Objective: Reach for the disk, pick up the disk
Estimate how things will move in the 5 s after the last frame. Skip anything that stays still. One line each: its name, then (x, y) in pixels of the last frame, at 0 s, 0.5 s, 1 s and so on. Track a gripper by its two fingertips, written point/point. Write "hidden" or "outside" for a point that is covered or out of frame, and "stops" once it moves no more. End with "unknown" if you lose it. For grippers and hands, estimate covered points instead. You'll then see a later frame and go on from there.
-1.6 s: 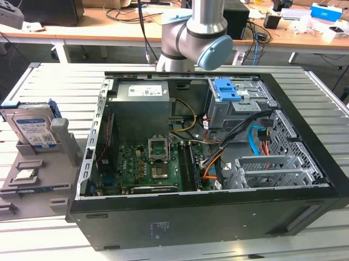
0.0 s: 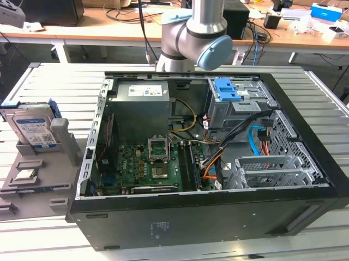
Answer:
black two-finger gripper: outside outside outside outside (0, 99)/(7, 88) (0, 101)/(7, 89) (1, 102)/(8, 90) (2, 104)/(10, 92) (3, 106)/(11, 94) (5, 108)/(13, 96) (7, 111)/(15, 99)

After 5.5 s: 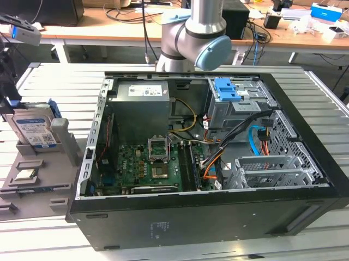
black two-finger gripper: (9, 113)/(17, 101) (11, 116)/(18, 105) (13, 120)/(20, 109) (15, 123)/(21, 112) (16, 125)/(22, 115) (17, 125)/(22, 117) (17, 125)/(21, 118) (17, 125)/(21, 119) (17, 124)/(21, 118) (17, 123)/(20, 117) (15, 120)/(18, 114)

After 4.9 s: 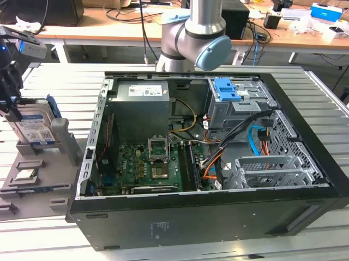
hard disk in blue caddy: (33, 123) (32, 121) (31, 118) (31, 116) (30, 113) (29, 110) (28, 106) (26, 103) (25, 99) (24, 96) (22, 92)
black two-finger gripper: (15, 121)/(19, 115) (14, 118)/(17, 112) (12, 115)/(16, 109) (11, 113)/(15, 107) (9, 109)/(13, 103) (8, 105)/(11, 99) (6, 102)/(9, 96) (4, 98)/(7, 92) (2, 94)/(5, 88) (1, 91)/(4, 85) (0, 86)/(2, 80)

